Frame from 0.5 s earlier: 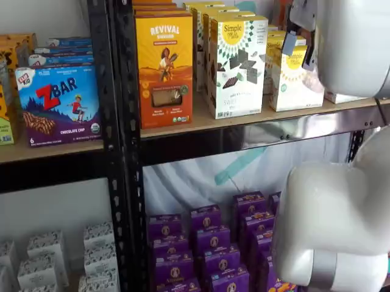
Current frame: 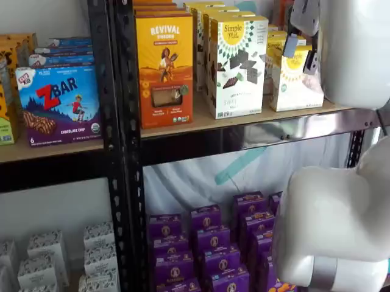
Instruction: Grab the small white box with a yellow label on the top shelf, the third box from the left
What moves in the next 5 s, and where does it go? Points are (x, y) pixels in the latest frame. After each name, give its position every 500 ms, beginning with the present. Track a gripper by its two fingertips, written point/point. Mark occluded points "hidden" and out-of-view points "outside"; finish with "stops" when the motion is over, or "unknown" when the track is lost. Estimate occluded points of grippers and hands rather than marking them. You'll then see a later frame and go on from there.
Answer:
robot gripper: (288, 56)/(309, 73) (286, 47)/(303, 68) (284, 37)/(297, 63) (283, 42)/(298, 66) (284, 44)/(298, 67) (285, 47)/(301, 70) (286, 49)/(302, 72) (287, 51)/(304, 75) (287, 54)/(303, 77) (288, 58)/(298, 78) (289, 64)/(295, 77)

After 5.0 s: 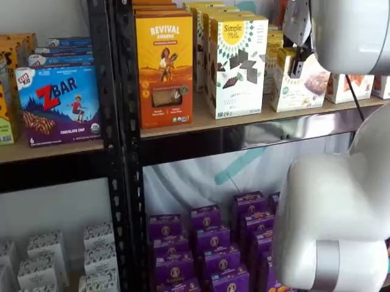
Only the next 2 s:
small white box with yellow label: (300, 80) (301, 80) (302, 80) (306, 82) (310, 84)
robot gripper: (289, 64)/(295, 77) (290, 65)/(294, 77) (290, 66)/(294, 77) (295, 68)/(299, 78) (300, 69)/(304, 79)

